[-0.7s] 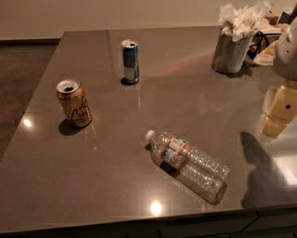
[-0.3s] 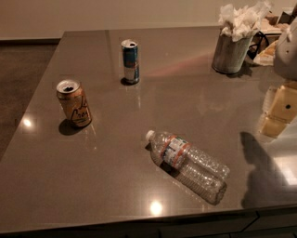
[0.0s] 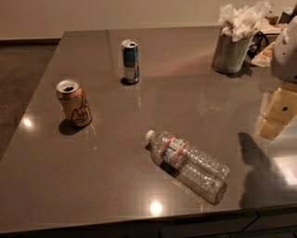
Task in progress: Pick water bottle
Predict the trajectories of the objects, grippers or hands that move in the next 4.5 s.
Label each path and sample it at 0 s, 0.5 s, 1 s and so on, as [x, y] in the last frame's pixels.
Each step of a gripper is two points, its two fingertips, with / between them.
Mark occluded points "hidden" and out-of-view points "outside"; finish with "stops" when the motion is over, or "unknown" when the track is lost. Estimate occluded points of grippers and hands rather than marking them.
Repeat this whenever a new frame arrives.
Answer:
clear plastic water bottle: [189, 160] [189, 160] [189, 160] [189, 160] [189, 160] [189, 160] [189, 157] [191, 148] [199, 133] [204, 112]
robot gripper: [263, 141]/[263, 113] [235, 158]/[237, 130] [213, 172]/[216, 143] [196, 182]/[201, 151] [186, 188]/[194, 153] [182, 189]/[192, 153] [182, 181]/[190, 152] [187, 166]/[192, 145] [196, 148]/[200, 129] [201, 128]/[204, 108]

